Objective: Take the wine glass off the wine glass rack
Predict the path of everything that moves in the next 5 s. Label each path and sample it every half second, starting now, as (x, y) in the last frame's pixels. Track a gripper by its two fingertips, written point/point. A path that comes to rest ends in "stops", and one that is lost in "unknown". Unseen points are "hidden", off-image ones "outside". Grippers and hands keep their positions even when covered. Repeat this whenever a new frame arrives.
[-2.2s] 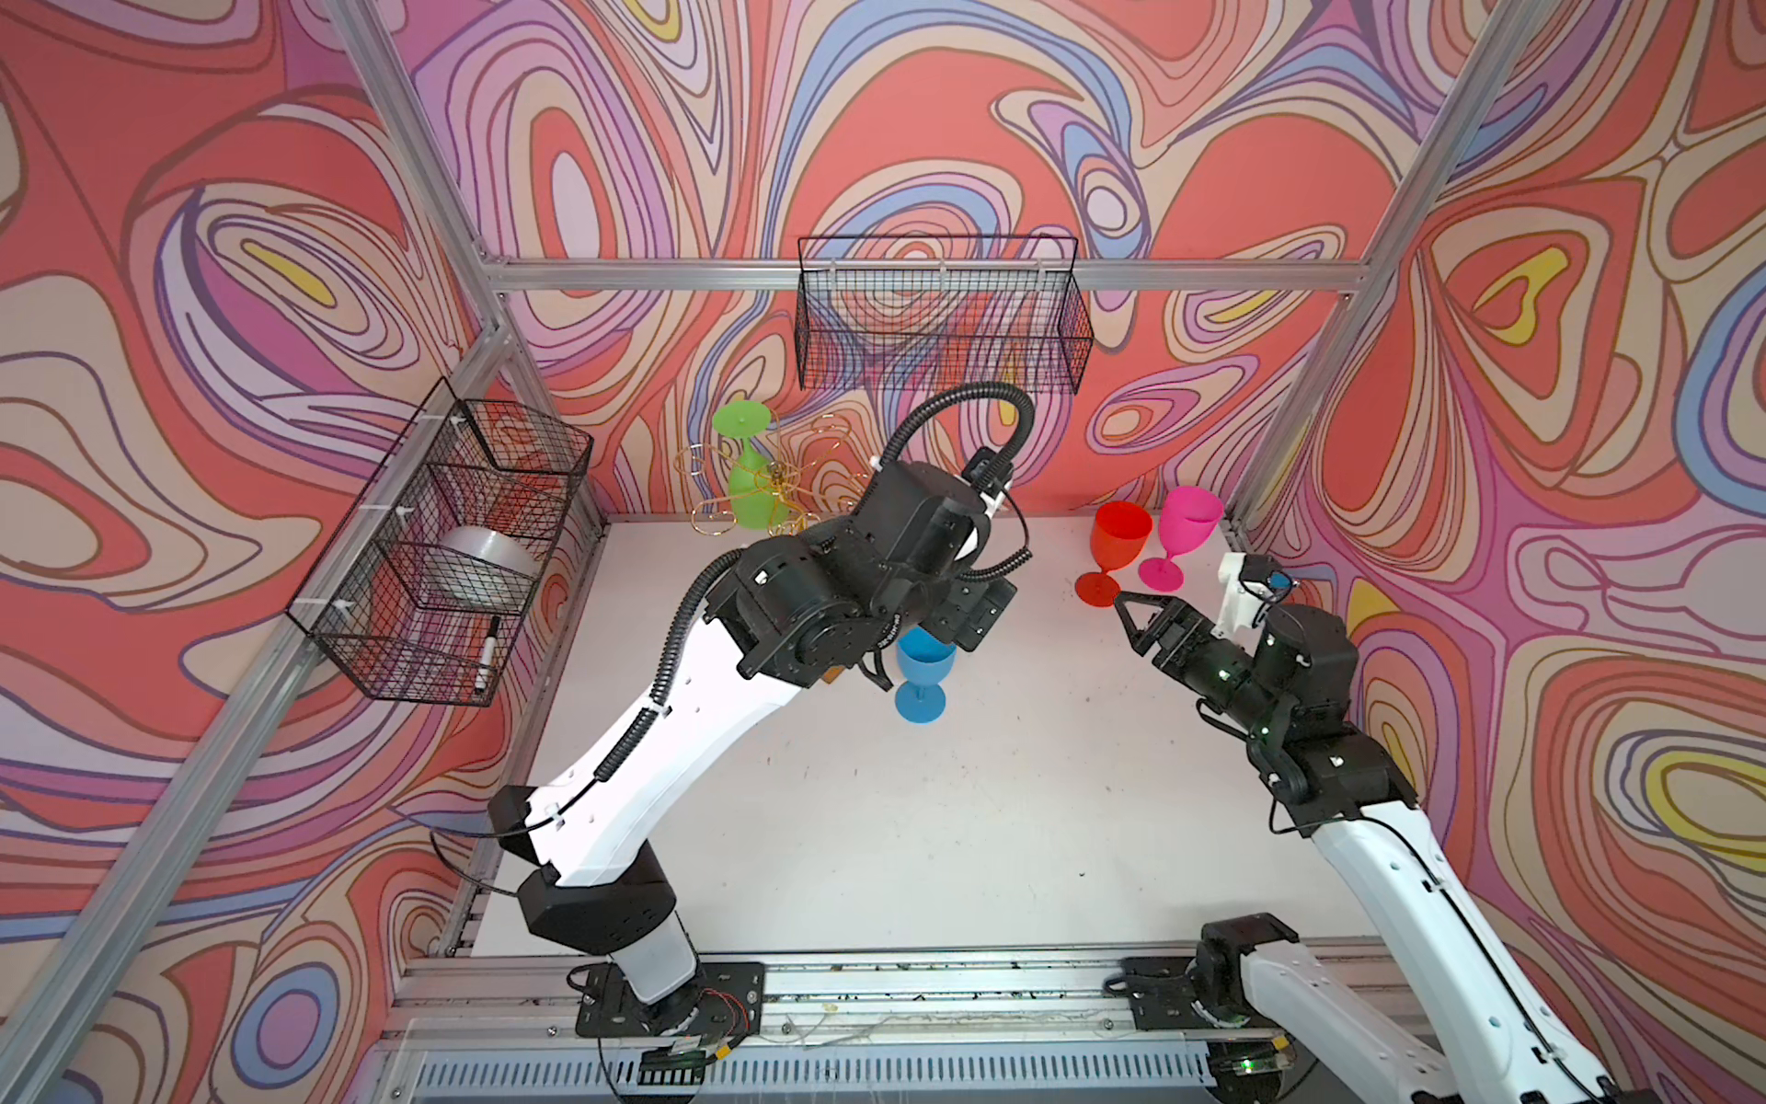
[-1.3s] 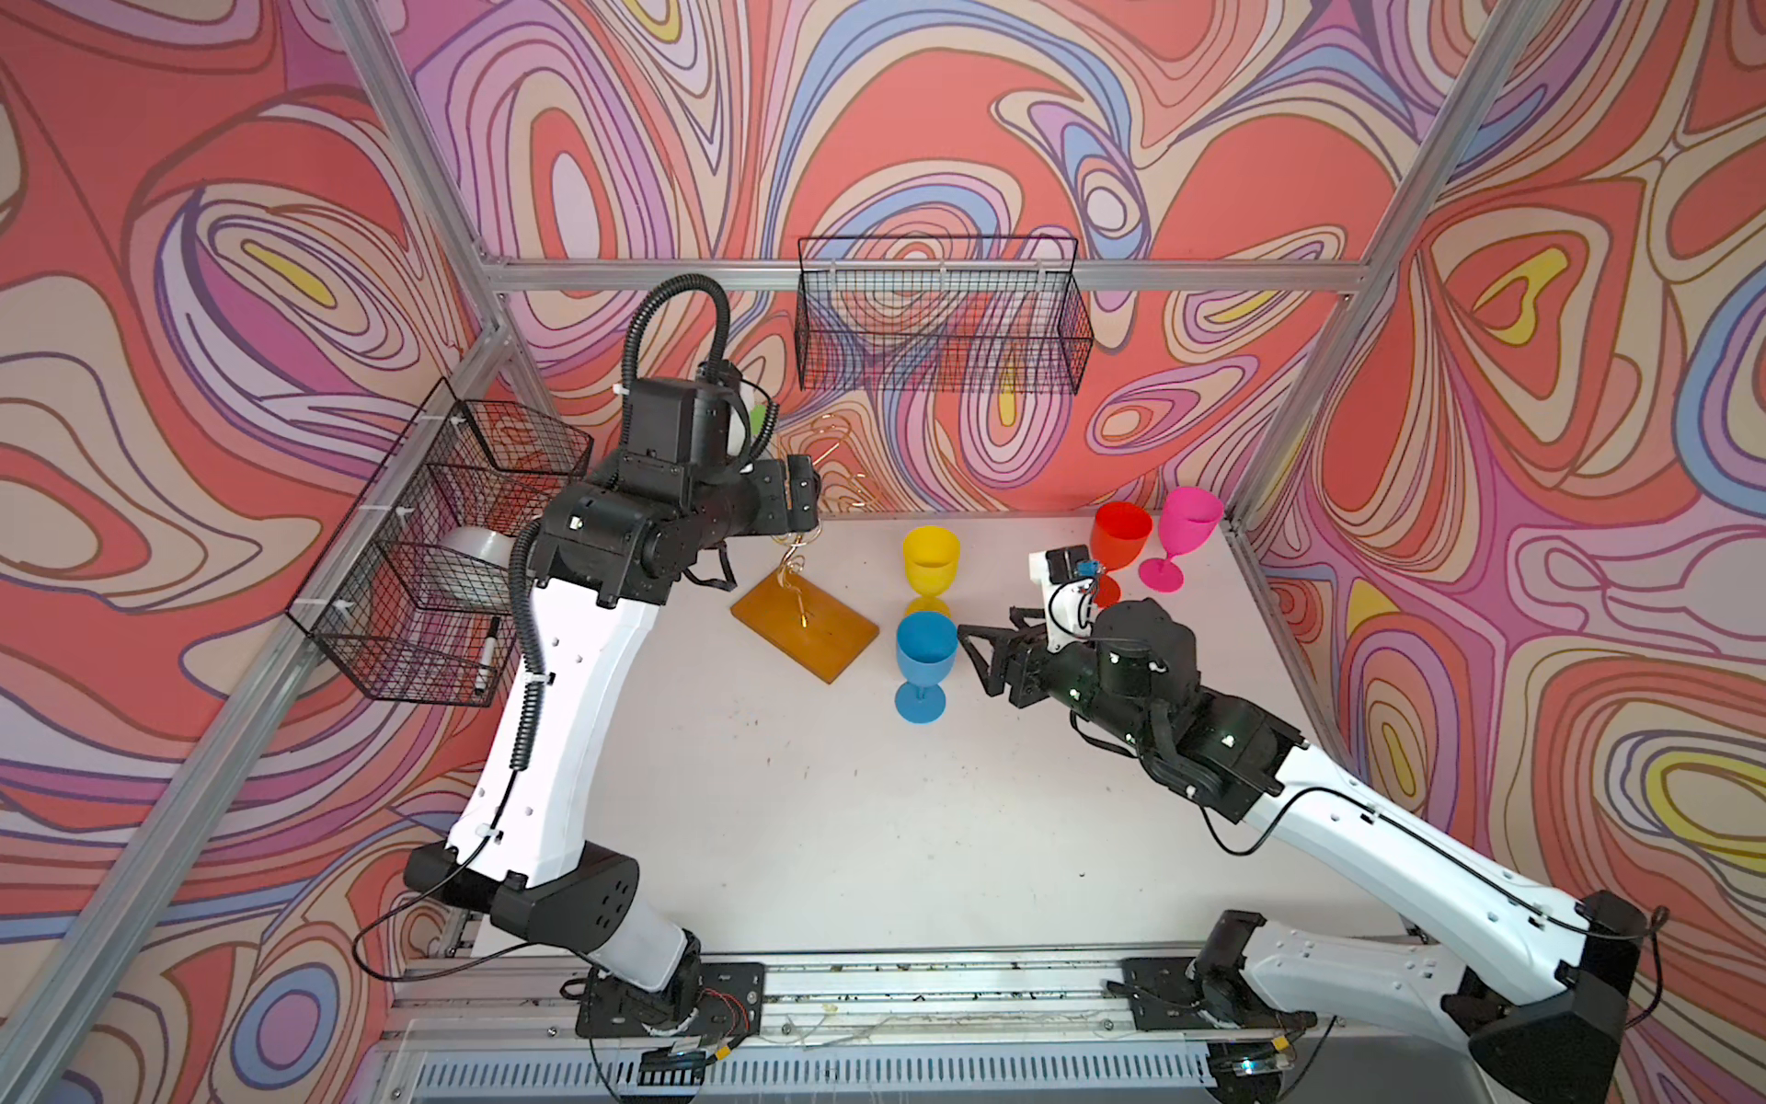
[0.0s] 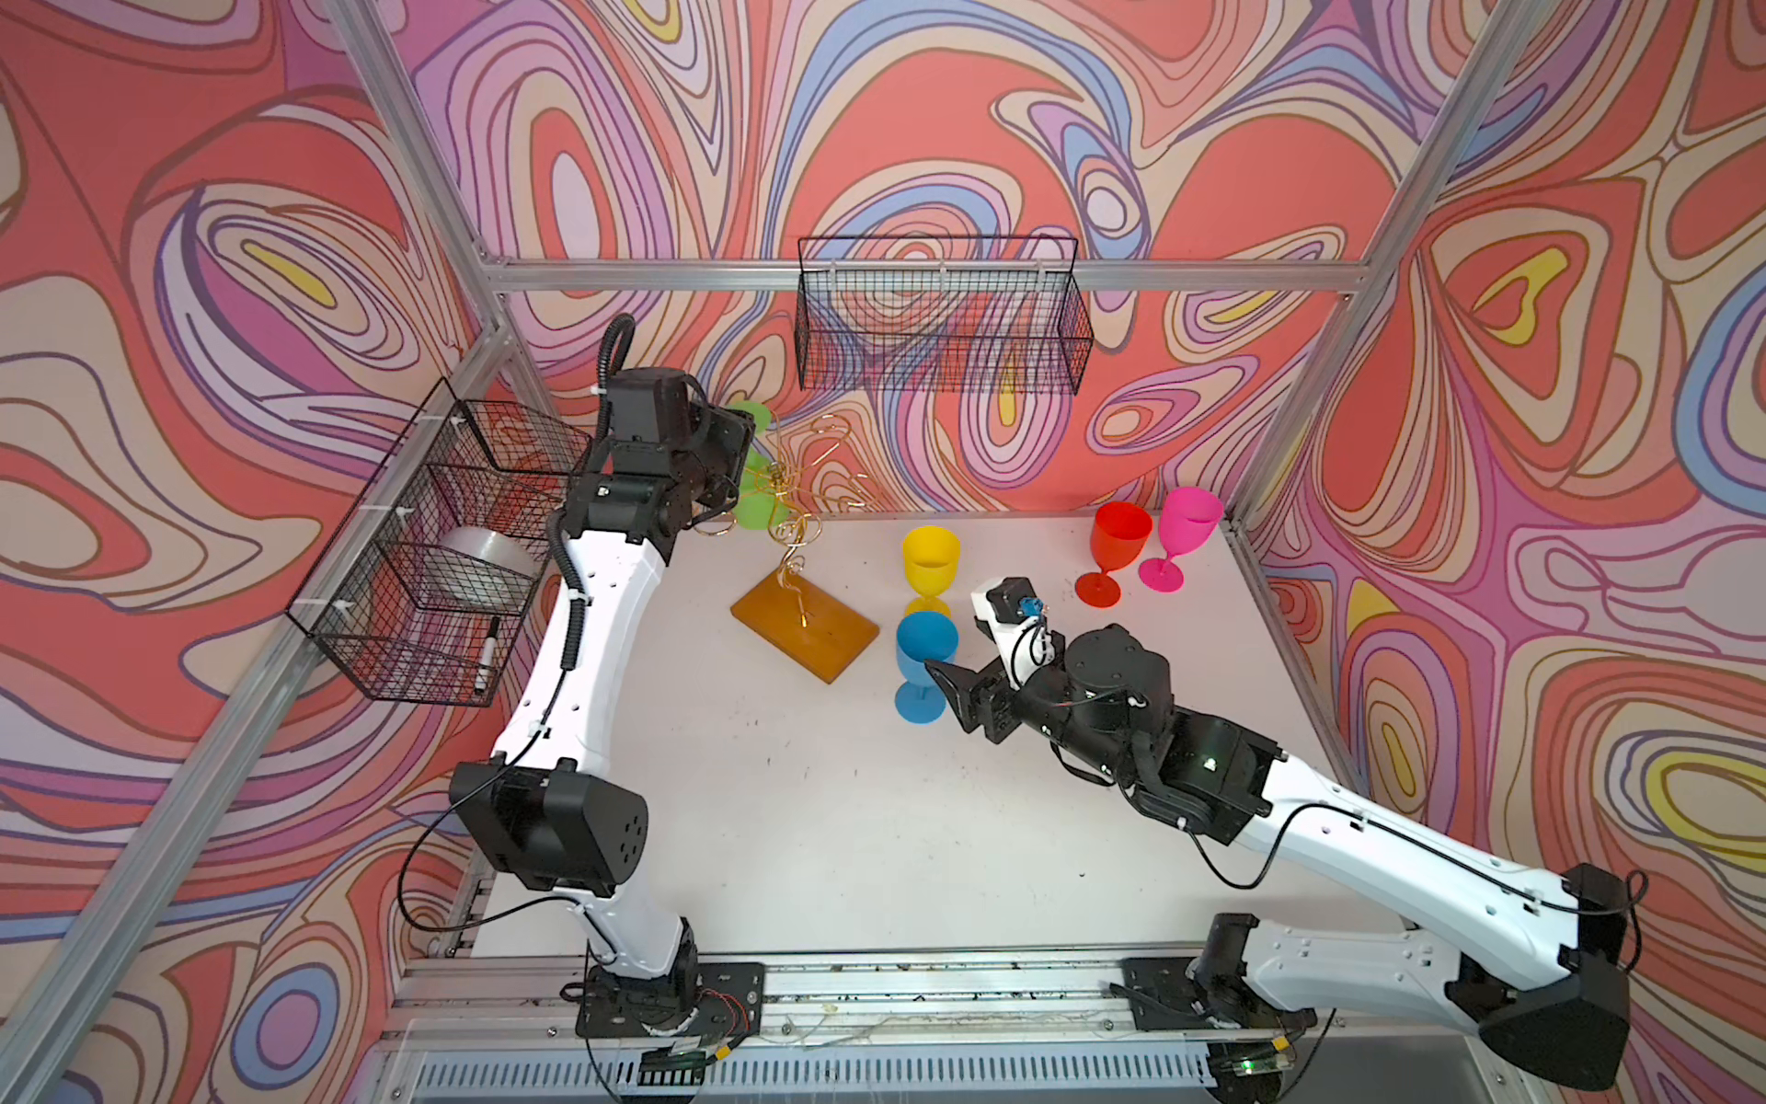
robot's left gripper: (738, 451)/(748, 415) (740, 454)/(744, 422) (742, 459)/(744, 429) (740, 454)/(742, 425) (743, 439)/(744, 416) (744, 425)/(744, 422) (738, 418)/(738, 415) (735, 413)/(735, 410) (747, 397)/(747, 395) (764, 399)/(764, 396) (749, 428)/(750, 426)

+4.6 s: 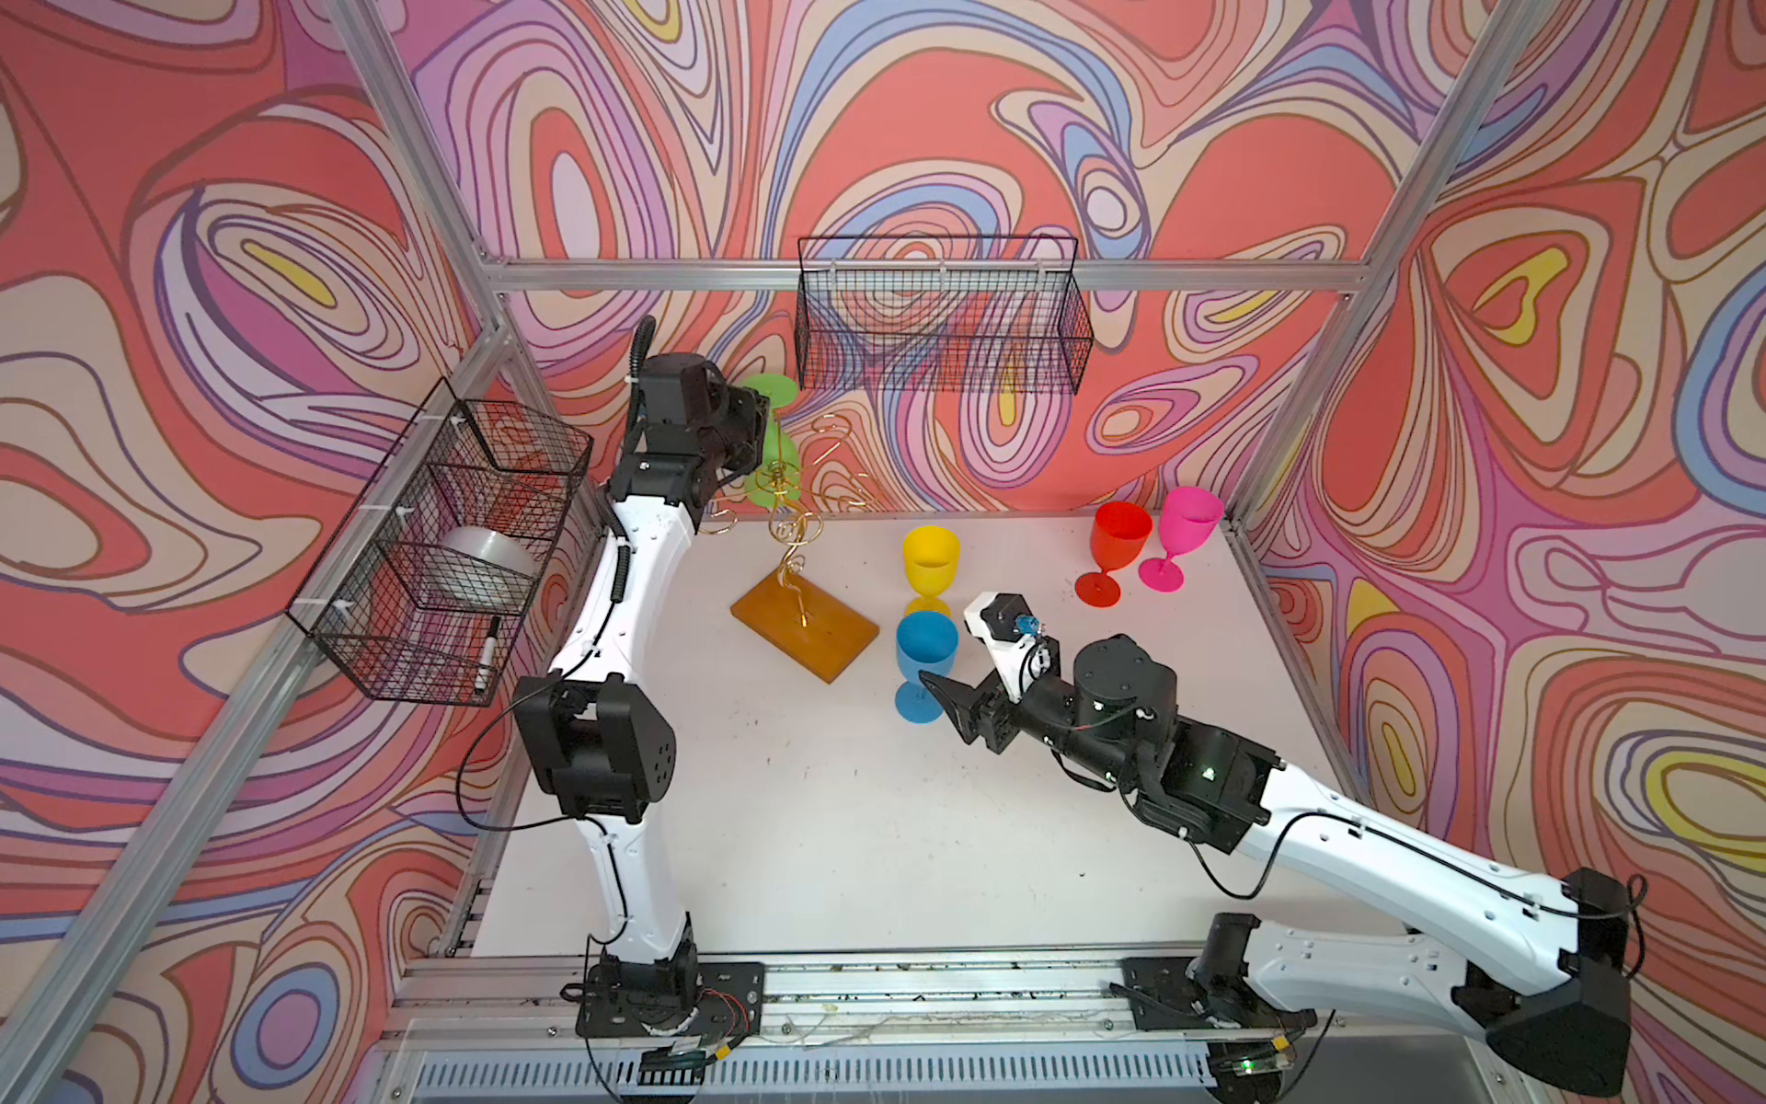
green wine glass: (770, 444) (745, 464) (720, 428) (686, 379) (689, 341) (812, 372) (989, 483) (1058, 571) (1043, 610) (1021, 627) (1021, 619)
robot's left gripper: (766, 403)/(766, 400) (739, 423)/(739, 420) (711, 388)/(711, 385) (671, 342)/(672, 339) (662, 319)/(663, 317) (819, 384)/(822, 384) (1018, 533)/(1021, 535) (1072, 632)/(1073, 635) (1047, 686)/(1049, 689) (1028, 706)/(1029, 710) (1029, 700)/(1030, 704)
robot's right gripper: (921, 675)/(966, 630) (919, 677)/(963, 632) (919, 678)/(963, 633) (919, 678)/(963, 633) (917, 672)/(961, 631) (965, 628)/(1018, 612) (1094, 616)/(1142, 638) (1127, 654)/(1169, 690) (1118, 668)/(1155, 709) (1087, 656)/(1111, 699) (1084, 660)/(1096, 701)

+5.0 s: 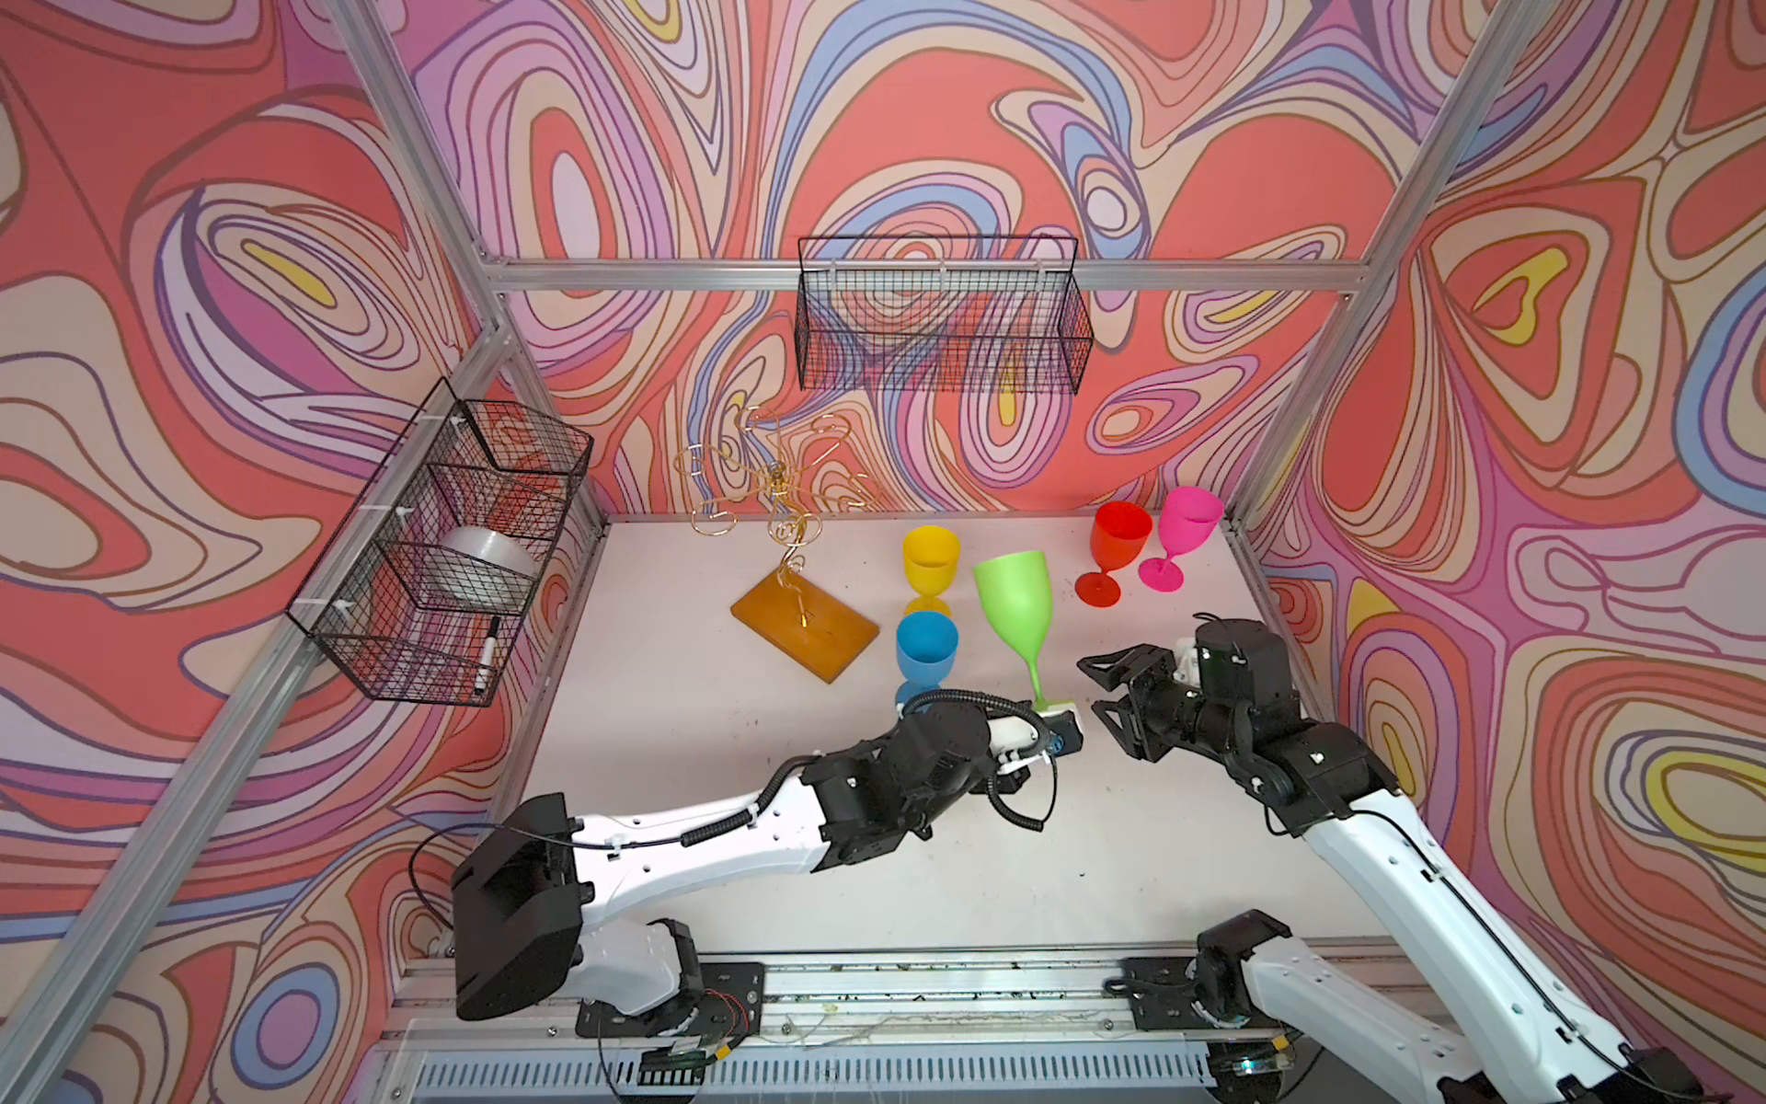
robot's left gripper: (1029, 702)/(1030, 705) (1039, 708)/(1040, 711) (1041, 710)/(1042, 713) (1042, 710)/(1043, 713) (1042, 712)/(1043, 715) (1041, 715)/(1042, 717) (1042, 686)/(1060, 734) (989, 654)/(1027, 728) (984, 634)/(1020, 703) (1006, 624)/(1034, 687) (994, 617)/(1020, 669)
robot's right gripper: (1082, 662)/(1094, 702) (1081, 676)/(1086, 702) (1081, 690)/(1084, 708) (1078, 694)/(1080, 705) (1073, 697)/(1074, 705) (1069, 699)/(1069, 699) (1069, 694)/(1069, 694) (1081, 671)/(1081, 671) (1094, 652)/(1094, 652) stops

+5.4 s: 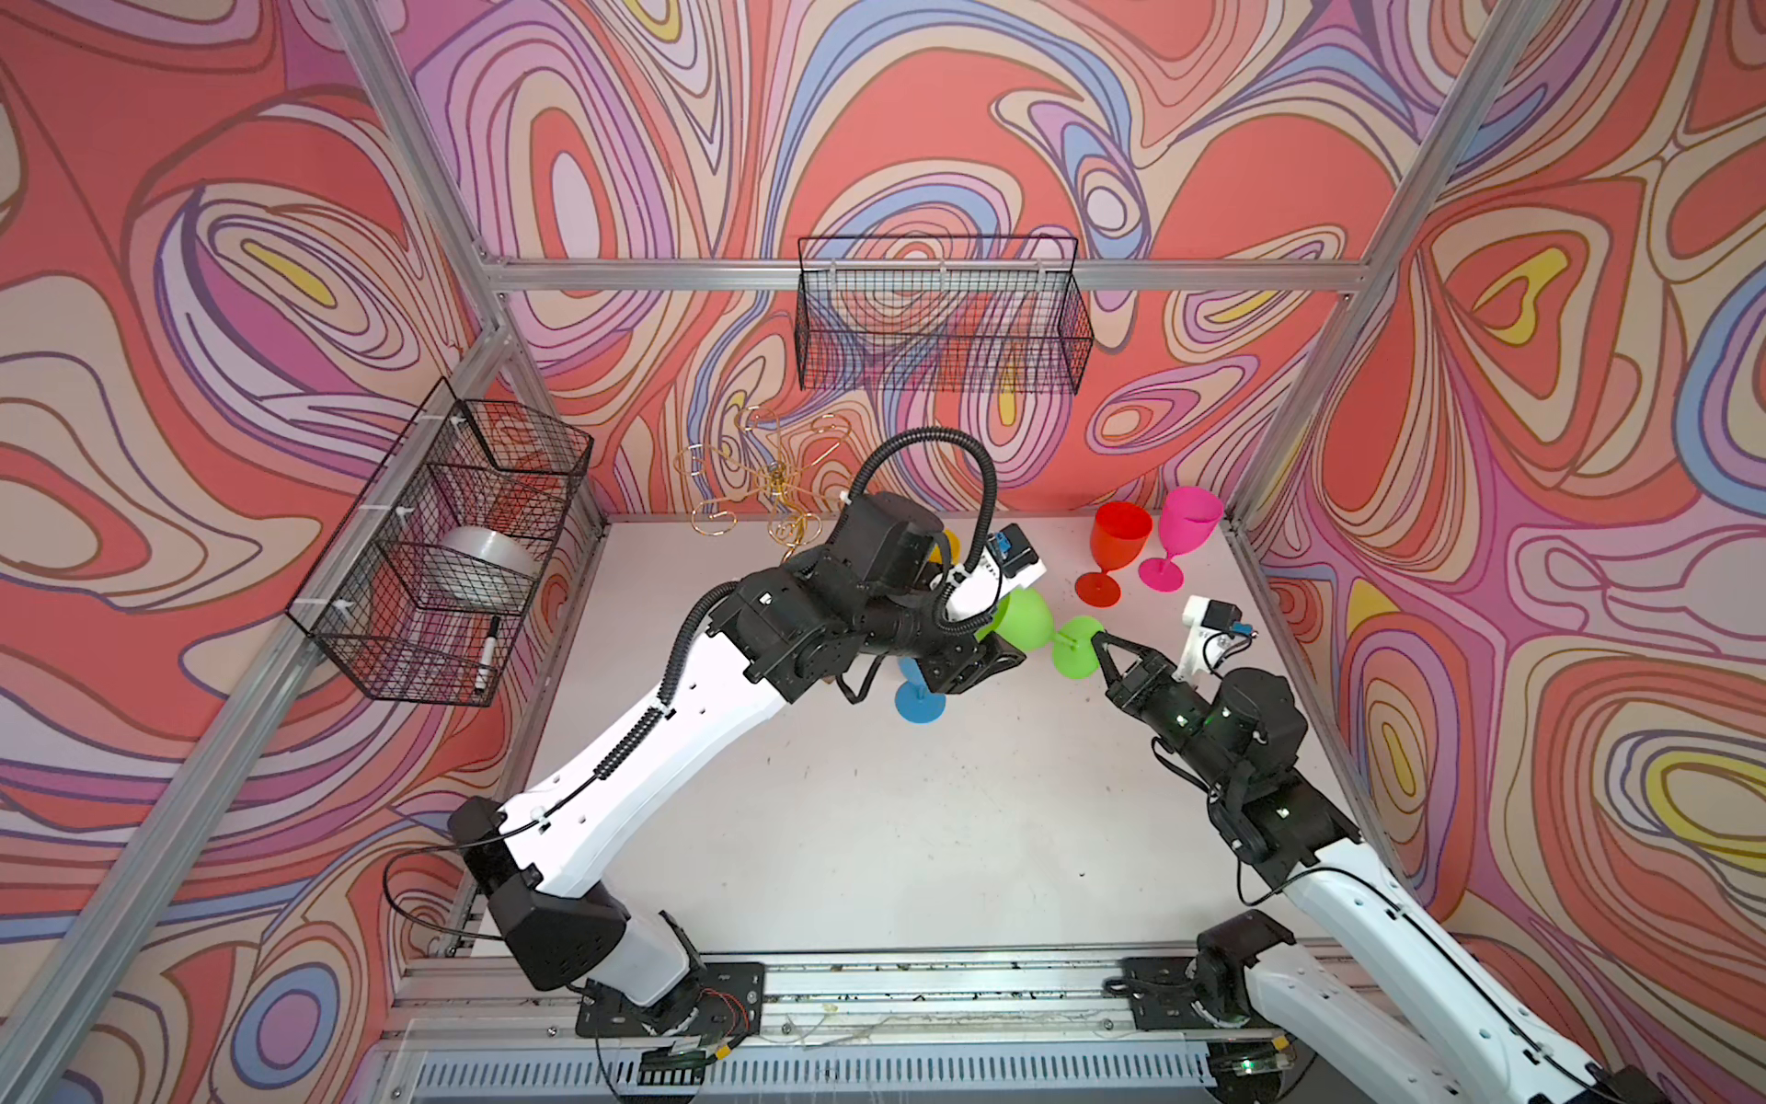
green wine glass: (1035, 627) (1039, 625) (1040, 627) (1024, 622) (972, 632) (909, 671) (850, 707) stops
robot's left gripper: (996, 613)/(1021, 659) (1013, 635)/(1016, 641) (1017, 641)/(1019, 644) (1004, 632)/(1005, 635) (949, 650)/(951, 653) (881, 704)/(883, 707) (842, 730)/(844, 733) (859, 723)/(861, 725) (873, 712)/(875, 713) (882, 710)/(884, 712) (887, 712)/(889, 714)
robot's right gripper: (1096, 636)/(1096, 636) (1098, 632)/(1098, 632) (1095, 630)/(1095, 630) (1092, 620)/(1107, 630) (1092, 592)/(1130, 606) (1071, 588)/(1118, 603) (1070, 584)/(1118, 599) (1077, 585)/(1127, 599) stops

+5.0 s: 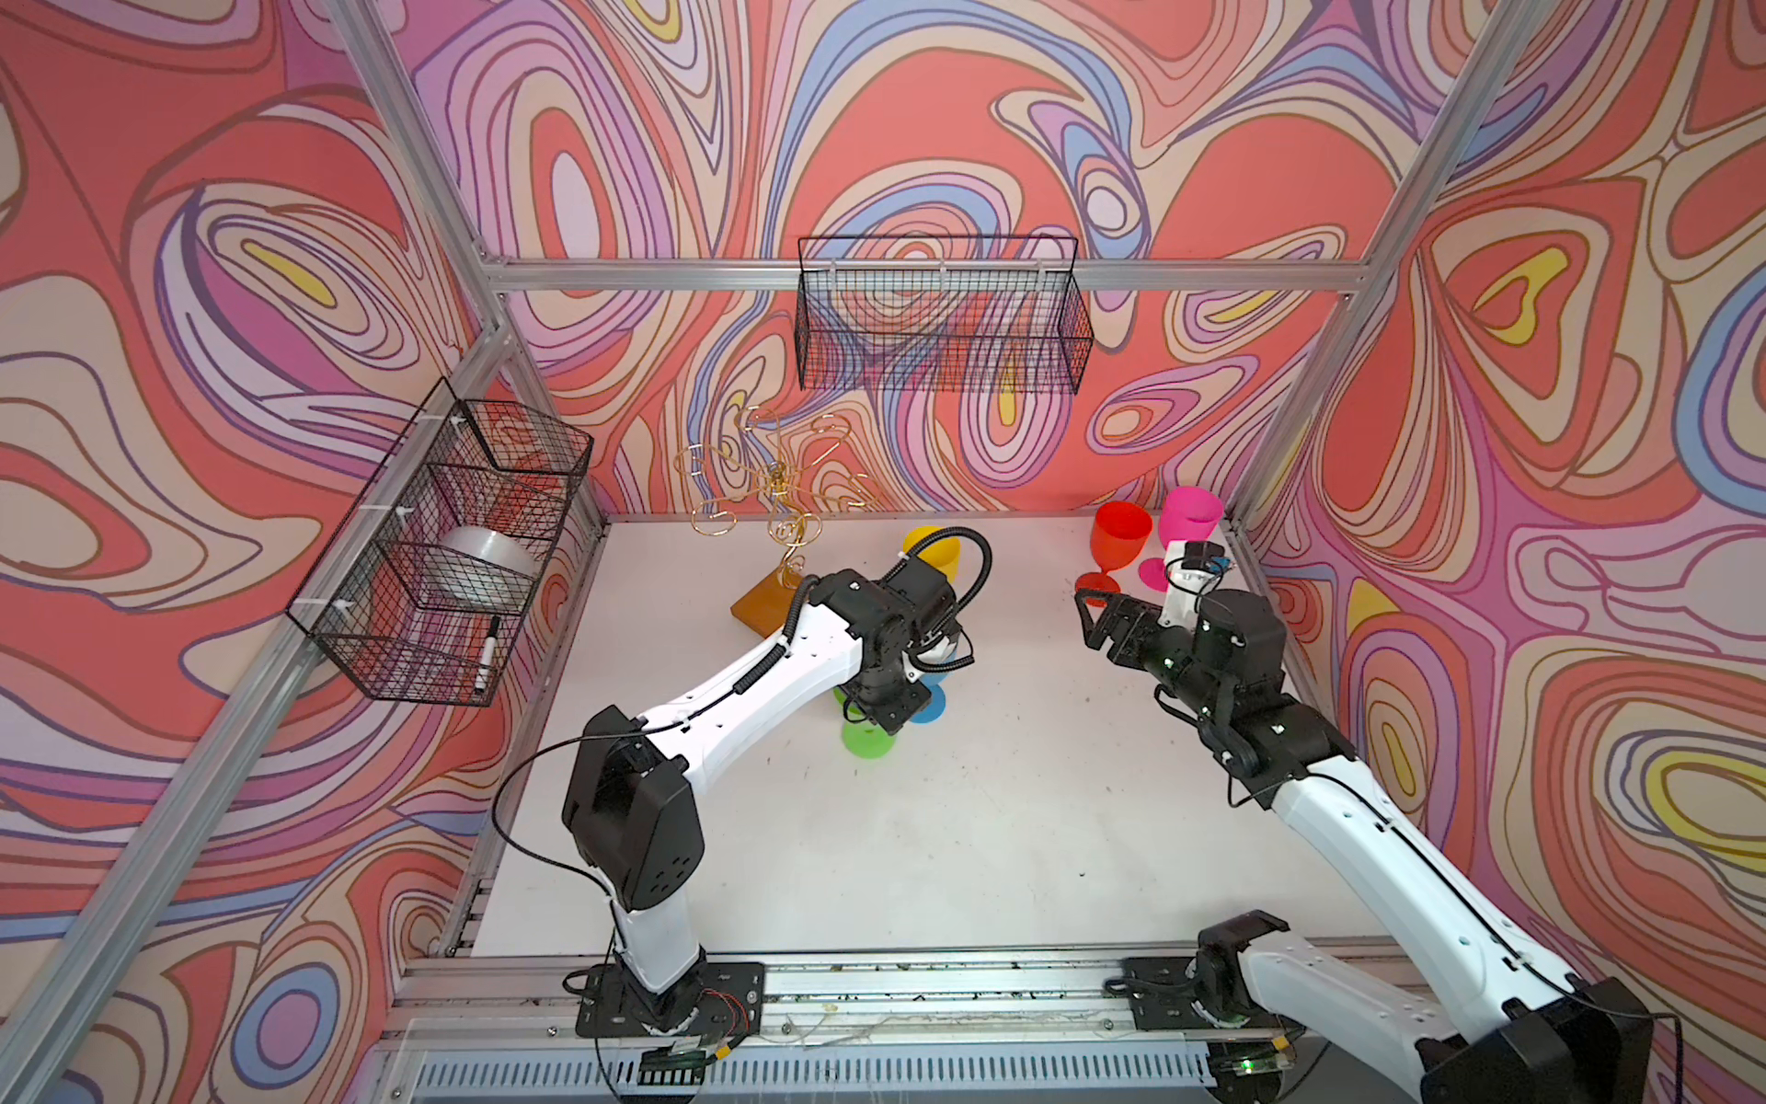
robot's left gripper: (887, 712)/(889, 714) (880, 679)/(907, 706) (873, 666)/(889, 682) (868, 672)/(883, 686) (849, 622)/(906, 666) (773, 612)/(855, 649) (643, 647)/(735, 633) (597, 690)/(676, 648) (609, 706)/(682, 669) (619, 701)/(690, 672) (628, 707)/(697, 683)
robot's right gripper: (1079, 592)/(1130, 607) (1077, 592)/(1128, 607) (1077, 590)/(1128, 605) (1078, 590)/(1128, 604) (1078, 590)/(1128, 604) (1076, 591)/(1133, 603) (1116, 594)/(1182, 612) (1167, 636)/(1237, 666) (1169, 654)/(1237, 683) (1159, 661)/(1225, 686) (1151, 645)/(1216, 667)

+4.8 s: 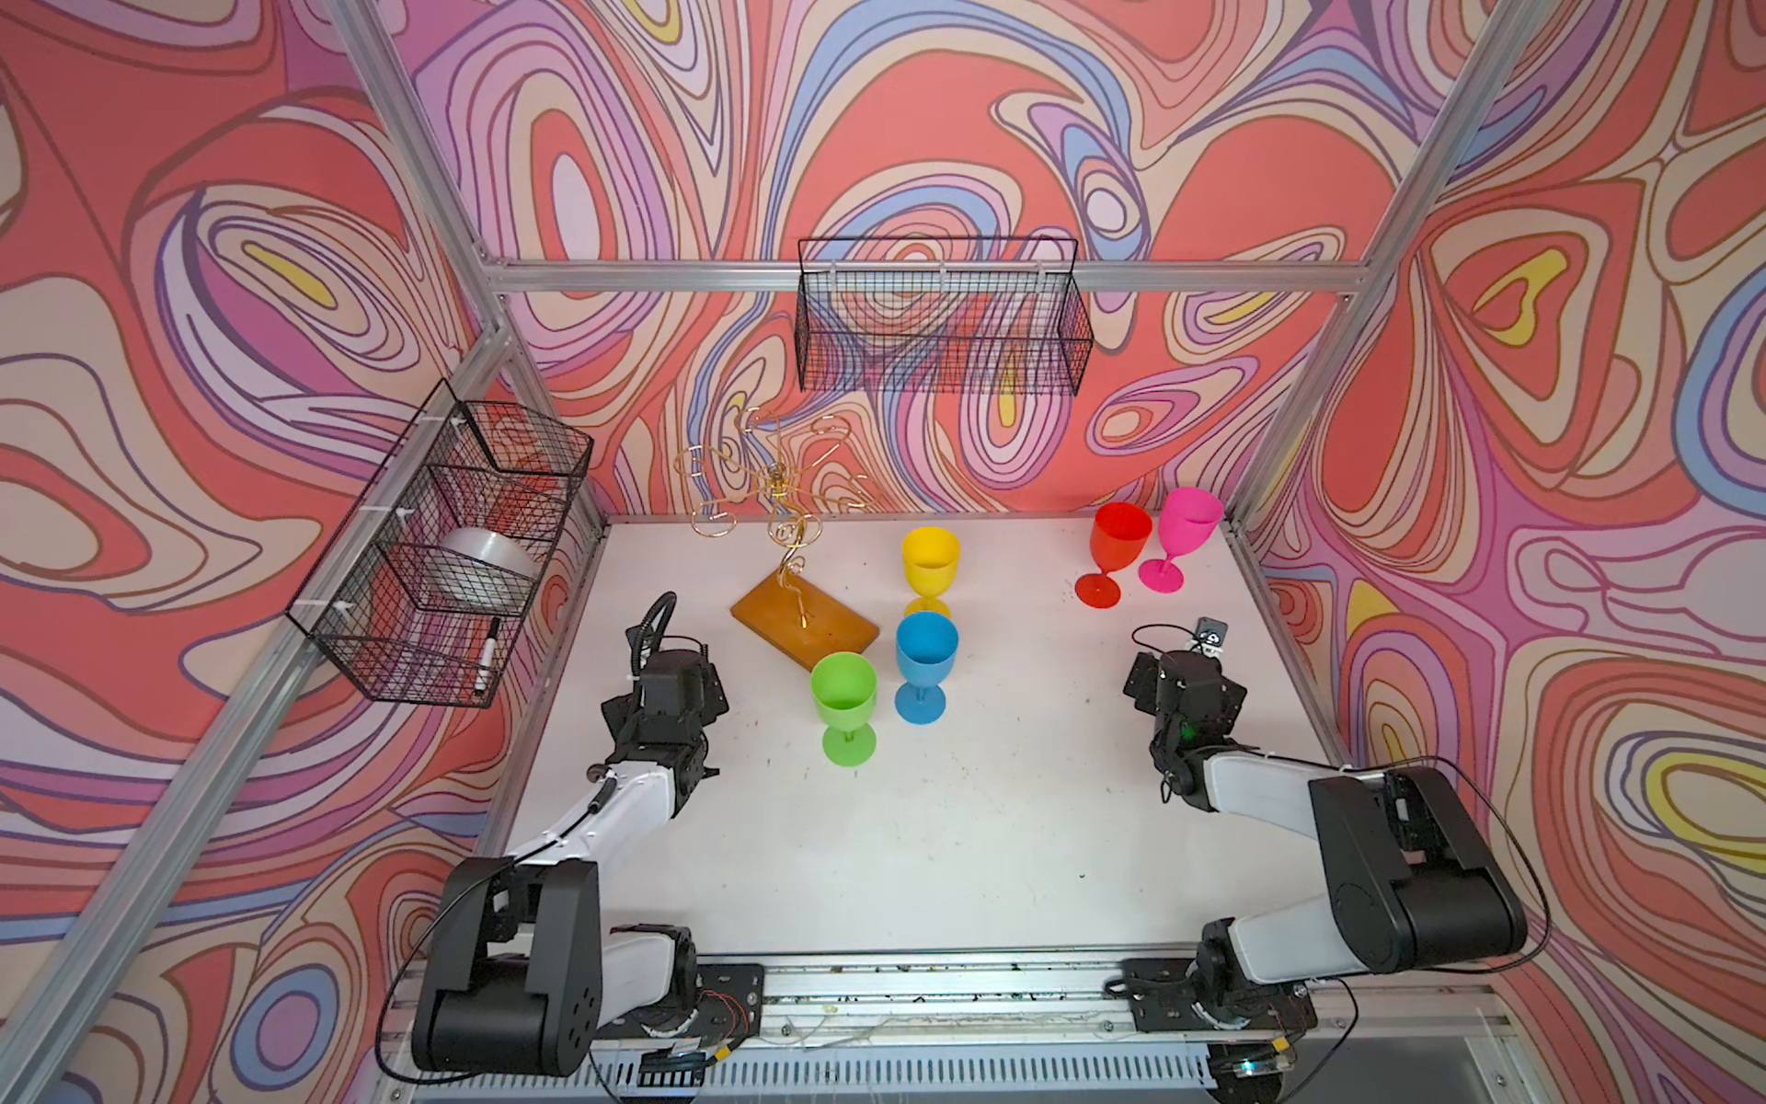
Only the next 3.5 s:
robot's left gripper: (625, 698)/(695, 673) (621, 699)/(689, 673) (628, 694)/(693, 669) (638, 678)/(703, 657) (654, 675)/(721, 662) (674, 672)/(741, 667) stops
robot's right gripper: (1150, 656)/(1215, 679) (1146, 632)/(1209, 652) (1131, 632)/(1193, 645) stops

